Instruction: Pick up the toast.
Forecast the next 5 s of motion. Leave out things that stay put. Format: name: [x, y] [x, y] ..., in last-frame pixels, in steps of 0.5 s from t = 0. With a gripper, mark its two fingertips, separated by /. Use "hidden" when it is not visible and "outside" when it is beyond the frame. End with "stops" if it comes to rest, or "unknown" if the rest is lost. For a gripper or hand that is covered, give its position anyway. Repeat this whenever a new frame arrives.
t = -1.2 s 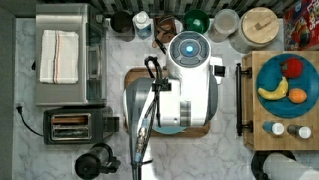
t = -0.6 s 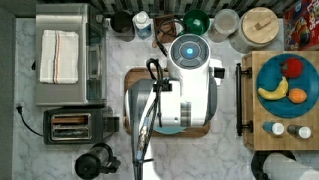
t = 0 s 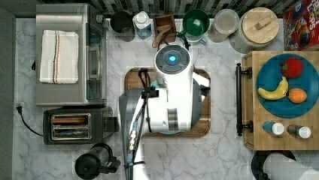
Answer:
gripper: [177, 100]/[175, 96] [158, 106]/[157, 101] [132, 110]/[131, 106] [97, 114]/[96, 103] [80, 129]/[79, 103] [69, 128]/[73, 103] [65, 129]/[68, 105] [64, 120]/[67, 101] [63, 116]/[64, 111] [64, 116]/[64, 111] [62, 123]/[63, 118]

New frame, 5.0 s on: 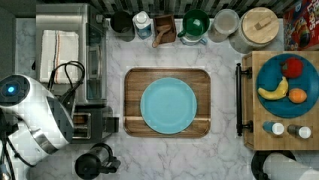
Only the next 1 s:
gripper: [62, 123]/[63, 118] [53, 131]/[54, 126] [46, 125]/[47, 119]

